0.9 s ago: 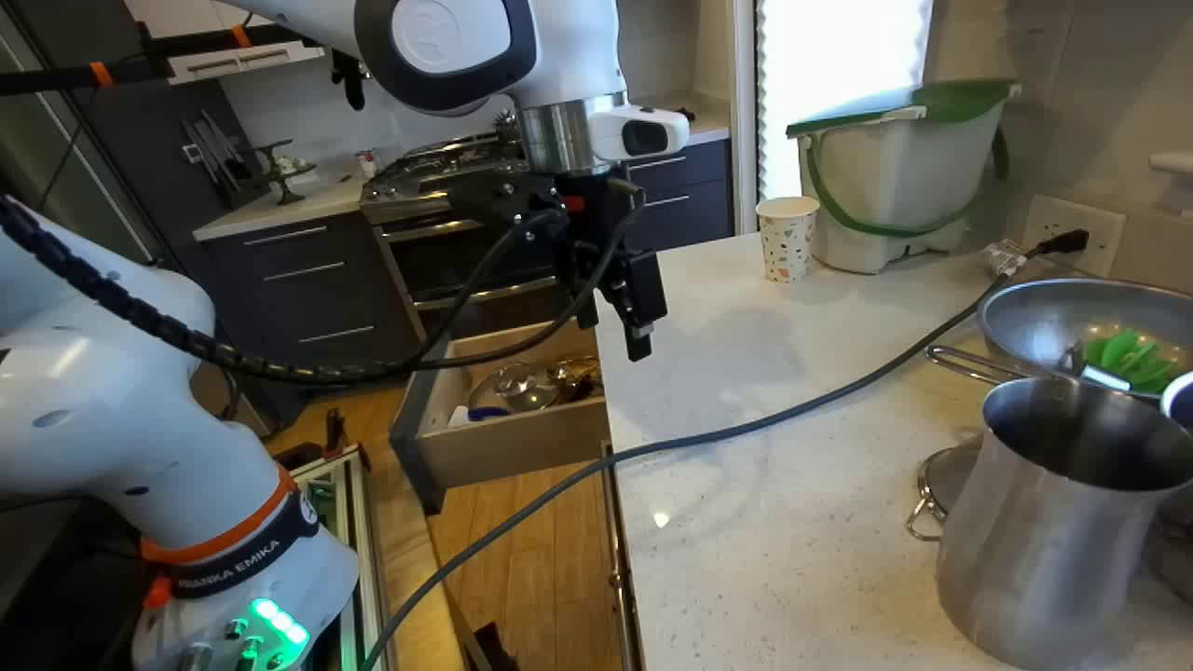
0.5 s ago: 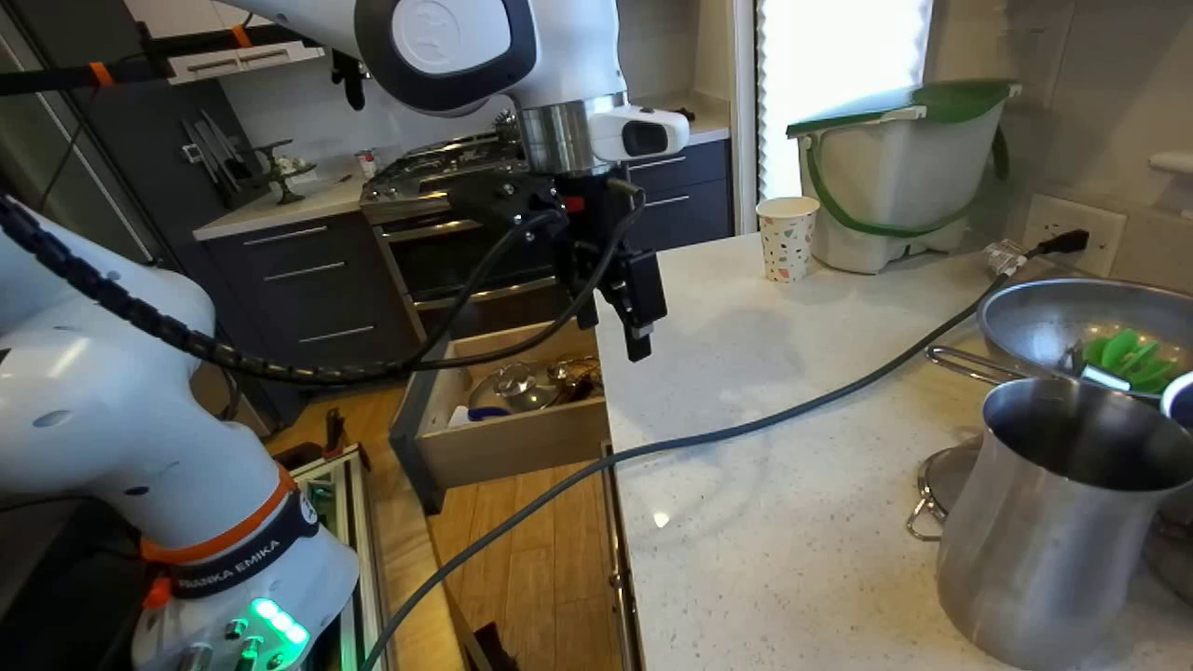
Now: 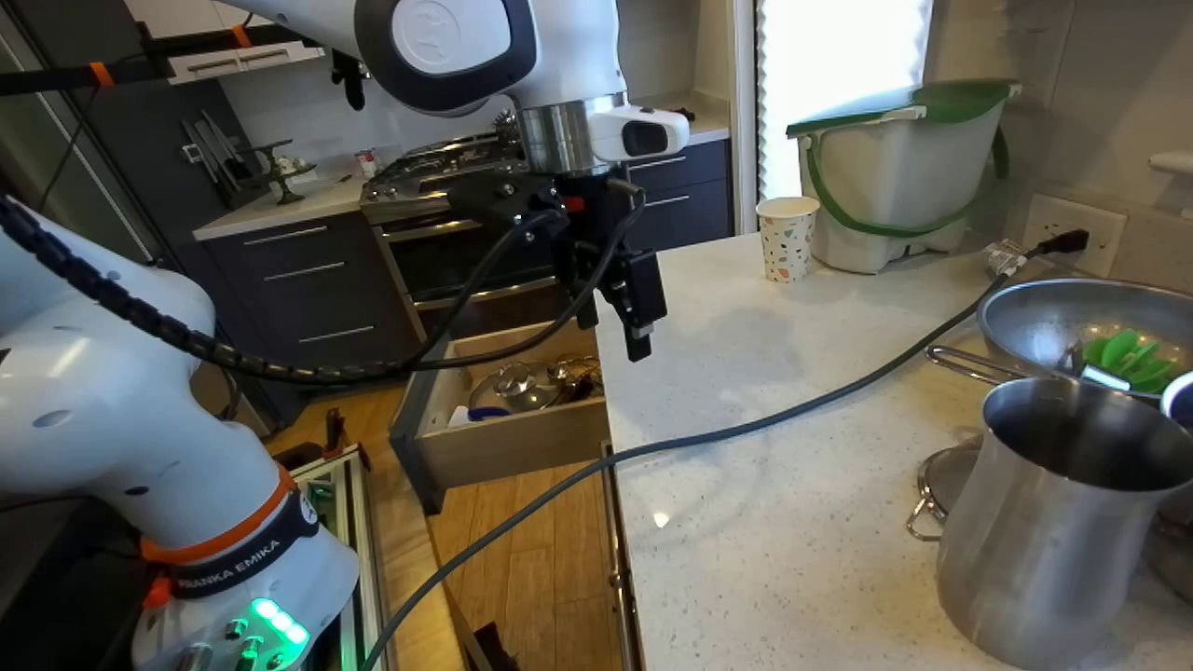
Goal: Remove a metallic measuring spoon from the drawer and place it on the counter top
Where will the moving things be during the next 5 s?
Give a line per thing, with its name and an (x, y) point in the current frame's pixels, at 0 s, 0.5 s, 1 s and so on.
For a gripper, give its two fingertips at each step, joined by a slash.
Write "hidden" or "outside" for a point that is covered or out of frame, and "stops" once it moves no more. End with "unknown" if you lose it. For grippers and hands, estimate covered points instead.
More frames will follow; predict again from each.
gripper: (639, 358)/(591, 330) (639, 358)/(591, 330) (639, 358)/(591, 330) (639, 358)/(591, 330) (639, 358)/(591, 330) (596, 336)/(558, 309) (536, 326)/(506, 300) (530, 334)/(503, 305) (529, 353)/(514, 318) (541, 376)/(528, 343) (563, 390)/(549, 360)

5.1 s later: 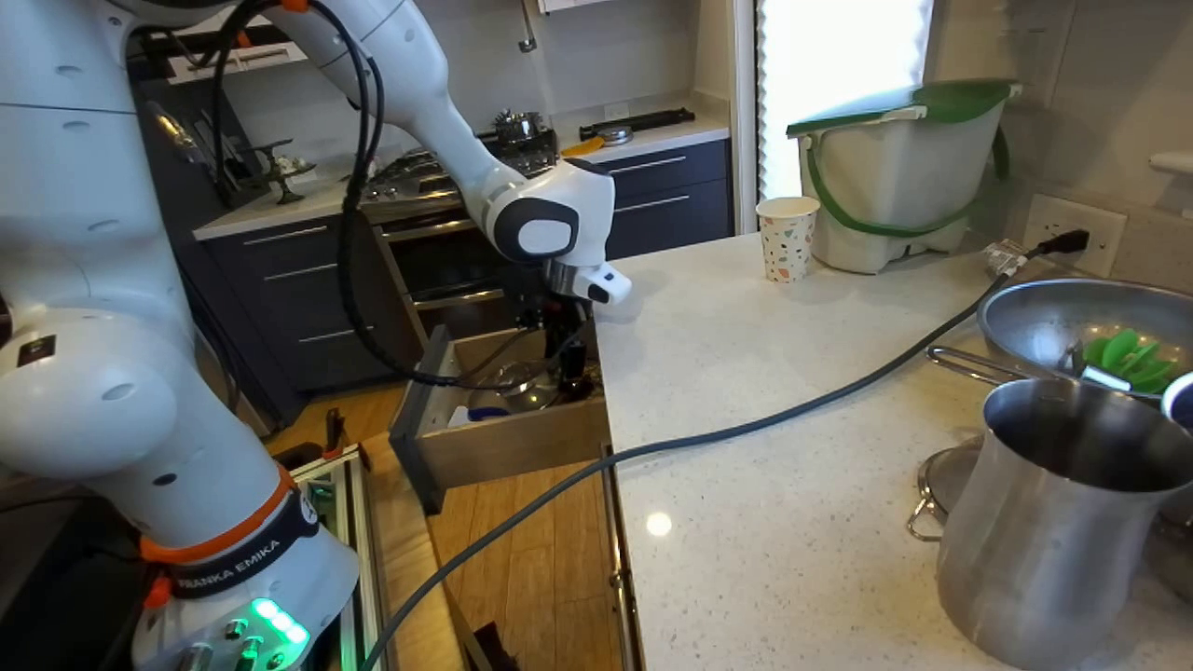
metal measuring spoon: (580, 380) (580, 381) (577, 380) (555, 348) (543, 312) (535, 277) (567, 268) (624, 300) (652, 327) stops
gripper: (565, 390)/(551, 360) (568, 389)/(560, 368) (567, 383)/(561, 368) (535, 350)/(531, 335) (508, 313)/(504, 297) (513, 281)/(508, 267) (542, 270)/(539, 258) (611, 314)/(604, 303) (638, 341)/(630, 329) (646, 333)/(632, 312) (638, 263)/(624, 245)

